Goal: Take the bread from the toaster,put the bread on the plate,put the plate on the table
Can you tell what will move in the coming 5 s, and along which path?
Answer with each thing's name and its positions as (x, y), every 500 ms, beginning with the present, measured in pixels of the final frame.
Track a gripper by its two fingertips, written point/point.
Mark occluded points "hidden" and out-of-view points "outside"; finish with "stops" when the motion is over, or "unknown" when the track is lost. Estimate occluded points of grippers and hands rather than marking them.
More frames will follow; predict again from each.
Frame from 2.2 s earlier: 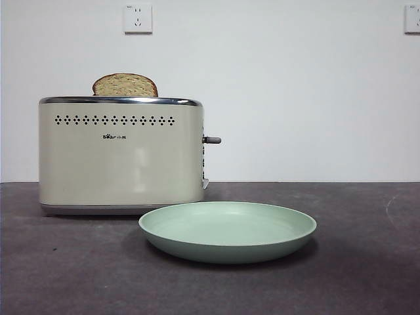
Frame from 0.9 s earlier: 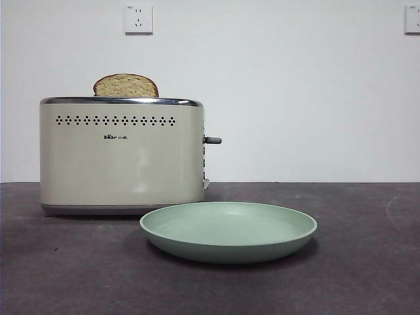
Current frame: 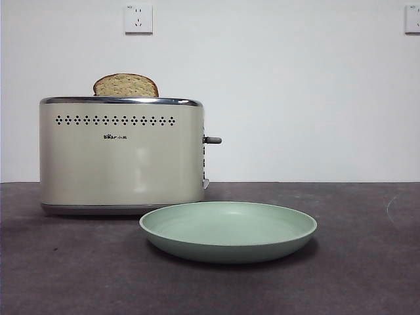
slice of bread: (125, 117) (125, 117) (125, 117) (125, 117) (125, 115) (130, 98) (129, 44) (117, 3) hidden hidden hidden
left gripper: outside outside (119, 42)/(91, 54) (132, 86)/(111, 90) (127, 93)/(122, 93) (127, 73)/(121, 73) (124, 17)/(119, 16) outside outside outside outside
right gripper: outside outside outside outside outside outside outside outside (322, 78)/(373, 129) (293, 152)/(347, 188) (282, 189)/(334, 215)

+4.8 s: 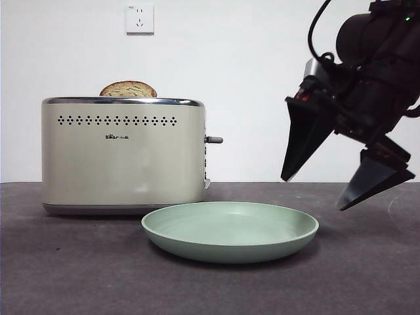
slice of bread: hidden (10, 18) (10, 17) hidden (105, 40) (147, 121) (148, 130) (170, 127) (252, 122) (290, 168) (282, 204)
pale green plate: (228, 232) (228, 232) (224, 217) (201, 147) (149, 117) (159, 132) (163, 138) (180, 133) (264, 125) (301, 170) (294, 209)
left gripper: outside outside outside outside outside (158, 91)/(133, 102) (168, 59)/(113, 98) (148, 18)/(99, 51) outside outside outside
right gripper: (284, 179)/(340, 208) (279, 207)/(323, 226) (290, 215)/(301, 215) (273, 136)/(284, 135) (240, 109)/(252, 108) (248, 118)/(259, 117) (254, 124)/(266, 122) (267, 120)/(279, 118) (329, 117)/(340, 115) (357, 162)/(369, 164) (343, 207)/(362, 215)

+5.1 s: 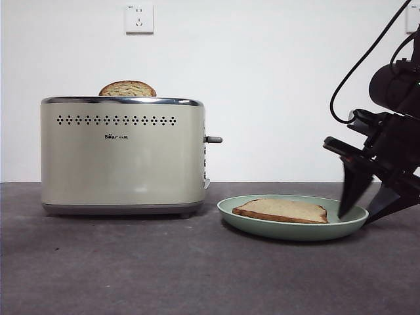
right gripper: (340, 217)/(360, 225) (350, 107)/(408, 133) outside outside outside outside outside outside outside outside outside

